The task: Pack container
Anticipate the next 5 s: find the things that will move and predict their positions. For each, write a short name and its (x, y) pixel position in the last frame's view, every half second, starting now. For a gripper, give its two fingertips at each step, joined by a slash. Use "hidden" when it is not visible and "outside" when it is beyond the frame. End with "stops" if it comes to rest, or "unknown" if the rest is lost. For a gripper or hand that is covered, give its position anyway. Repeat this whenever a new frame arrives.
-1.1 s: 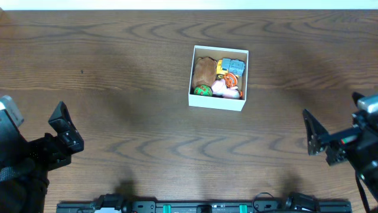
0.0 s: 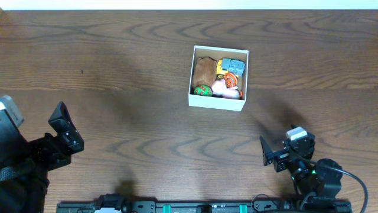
robot's left gripper: (10, 121)/(63, 106) (10, 121)/(63, 106) (10, 121)/(63, 106) (10, 122)/(63, 106) (18, 109)/(62, 90) (60, 106)/(93, 94) (70, 114)/(101, 103) (74, 116)/(105, 106) (80, 118)/(109, 109) (86, 125)/(114, 115) (91, 131)/(118, 121)
robot's right gripper: (261, 137)/(291, 126) (267, 135)/(297, 129) stops

